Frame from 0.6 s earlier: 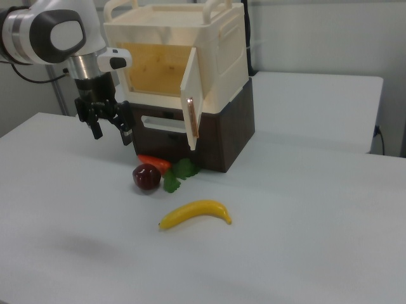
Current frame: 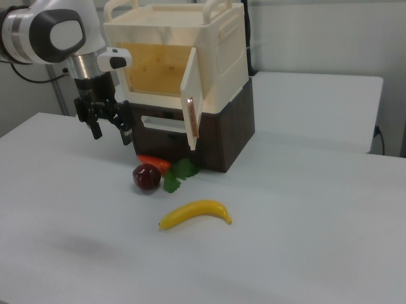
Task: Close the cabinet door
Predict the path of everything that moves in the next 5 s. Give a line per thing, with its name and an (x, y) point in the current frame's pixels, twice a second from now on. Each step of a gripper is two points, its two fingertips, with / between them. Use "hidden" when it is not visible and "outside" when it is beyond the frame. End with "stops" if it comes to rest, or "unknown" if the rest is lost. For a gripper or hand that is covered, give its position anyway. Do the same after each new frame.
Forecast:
cream cabinet door with copper handle: (192, 96) (192, 96) (192, 96) (192, 96) (192, 96) (192, 96) (187, 96) (179, 97) (172, 91) (165, 79) (160, 72)
gripper: (127, 143)/(100, 138) (127, 144)/(101, 139) (119, 146)/(113, 145) (120, 142)/(120, 142) (137, 100)/(137, 100) (182, 61)/(182, 61) (214, 76)/(213, 76) (196, 74)/(196, 74) (170, 72)/(170, 72) (150, 66)/(150, 65) (147, 49)/(147, 49)

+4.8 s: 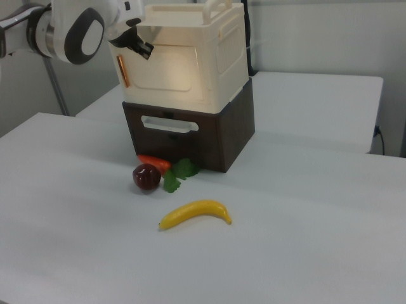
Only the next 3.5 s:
gripper: (148, 57)/(148, 57) (147, 49)/(146, 48) (146, 81)/(145, 81) (124, 134)/(123, 134) (113, 144)/(108, 143) (126, 143)/(99, 139) (132, 140)/(104, 135) (131, 139)/(102, 135)

